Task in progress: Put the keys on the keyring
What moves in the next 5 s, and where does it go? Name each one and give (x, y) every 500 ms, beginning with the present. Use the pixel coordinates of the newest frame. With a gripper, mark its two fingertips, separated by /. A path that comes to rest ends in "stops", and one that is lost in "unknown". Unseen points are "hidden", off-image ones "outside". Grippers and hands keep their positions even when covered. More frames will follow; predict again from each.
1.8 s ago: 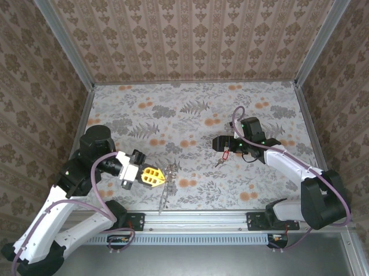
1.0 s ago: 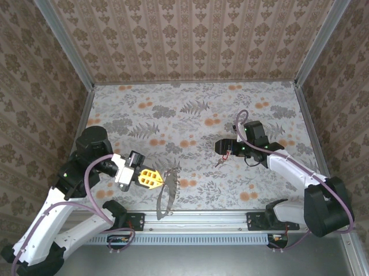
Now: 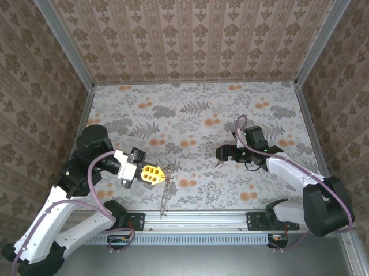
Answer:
metal keyring plate with small rings: (167, 188) (172, 184) (171, 185) (165, 190) (161, 191) (167, 178) (177, 159) (178, 157) stops
robot's left gripper: (165, 178)/(165, 178) (168, 175)/(168, 175) (167, 178)/(167, 178) (153, 189)/(153, 189) (154, 183)/(154, 183) (167, 164)/(167, 165) (176, 149)/(176, 149) stops
robot's right gripper: (217, 154)/(231, 155) (218, 156)/(231, 156) (217, 154)/(229, 154) (215, 153)/(226, 153) (211, 152)/(222, 151) (218, 154)/(231, 154) (223, 155)/(234, 155) (224, 160)/(232, 161) (224, 161)/(228, 161) (227, 160)/(227, 161) (223, 159)/(229, 160)

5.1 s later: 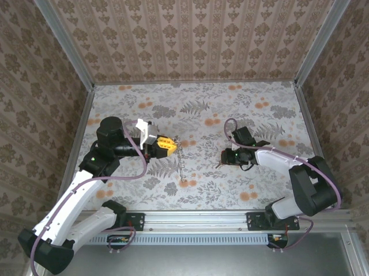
key with red tag: (221, 159) (221, 159) (219, 158) (217, 157) (201, 154) (196, 151) (190, 149) (187, 150) stops
robot's right gripper: (223, 160)/(229, 160) (223, 161)/(226, 161) (223, 161)/(225, 161) (218, 152)/(218, 152) (203, 153)/(204, 152) (196, 150)/(196, 149) (191, 145)/(191, 144) (188, 147)/(188, 146) stops

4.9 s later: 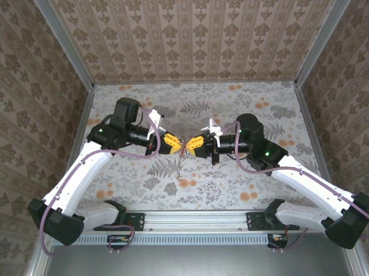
metal keyring plate with small rings: (181, 159) (181, 159) (182, 159) (182, 159) (180, 159) (177, 158) (175, 157) stops
key with red tag: (183, 150) (186, 150) (185, 150) (184, 150) (184, 148) (184, 146) (184, 145) (176, 148) (174, 147) (176, 146) (177, 146)
robot's left gripper: (180, 147)/(180, 147) (180, 147)/(180, 147) (180, 147)/(180, 147) (180, 147)/(180, 148) (180, 148)/(180, 148) (172, 143)/(172, 143) (170, 144)/(170, 144) stops
robot's right gripper: (186, 148)/(186, 147) (187, 147)/(187, 146) (187, 146)/(187, 145) (186, 145)/(186, 145) (186, 147)/(186, 147) (188, 151)/(188, 151) (187, 142)/(187, 142) (178, 145)/(178, 144) stops

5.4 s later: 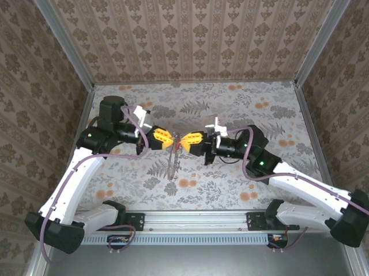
metal keyring plate with small rings: (174, 156) (186, 173) (197, 179) (202, 177) stops
key with red tag: (179, 145) (207, 141) (222, 138) (224, 140) (222, 145) (221, 152) (220, 158) (220, 161) stops
robot's left gripper: (173, 141)/(173, 141) (185, 158)/(185, 158) (199, 164)/(199, 164) (203, 157)/(204, 158) (195, 157)/(199, 163) (191, 171)/(196, 177) (185, 162)/(190, 166) (183, 161)/(189, 165) (186, 166)/(190, 170) (188, 170)/(191, 173) (186, 177)/(190, 181)
robot's right gripper: (182, 141)/(182, 140) (215, 135)/(215, 135) (226, 132)/(227, 132) (227, 134)/(227, 134) (224, 139)/(225, 139) (222, 150)/(222, 150) (222, 157)/(223, 157) (223, 163)/(223, 163) (223, 160)/(228, 161) (221, 159)/(229, 159) (211, 171)/(220, 171)

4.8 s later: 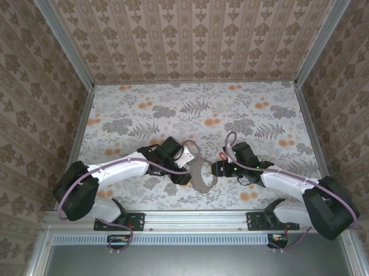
metal keyring plate with small rings: (203, 175) (203, 175) (203, 175) (203, 175) (203, 175) (203, 175) (203, 175) (203, 175) (203, 174) (200, 171) (196, 167)
robot's left gripper: (186, 176)/(189, 180) (190, 178)/(194, 182) (191, 176)/(195, 180) (197, 183)/(200, 187) (199, 188)/(201, 191) (197, 191)/(200, 194) (198, 192)/(200, 195) (196, 192)/(199, 195) (199, 191)/(199, 191) (192, 181)/(192, 181) (182, 176)/(182, 176)
robot's right gripper: (212, 168)/(221, 168) (212, 167)/(221, 166) (214, 164)/(224, 163) (216, 164)/(227, 163) (219, 162)/(230, 162) stops

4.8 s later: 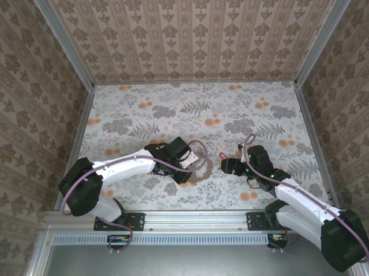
metal keyring plate with small rings: (197, 168) (194, 167) (193, 167) (193, 167) (192, 168) (190, 169) (197, 166) (197, 171) (196, 175) (194, 177) (198, 173)
robot's left gripper: (187, 178)/(187, 178) (182, 174)/(185, 178) (196, 159)/(200, 163) (204, 153)/(206, 155) (206, 155)/(206, 155) (200, 158)/(200, 158) (199, 151)/(199, 151) (199, 156)/(199, 156) (194, 160)/(194, 160) (189, 158)/(189, 158) (186, 159)/(186, 159)
robot's right gripper: (222, 163)/(233, 163) (222, 162)/(233, 162) (226, 155)/(237, 156) (229, 153)/(240, 154) (229, 153)/(240, 154) (229, 152)/(240, 154) (222, 149)/(230, 147) (217, 152)/(225, 149) (217, 153)/(224, 151) (206, 163)/(211, 161) (197, 169)/(202, 167)

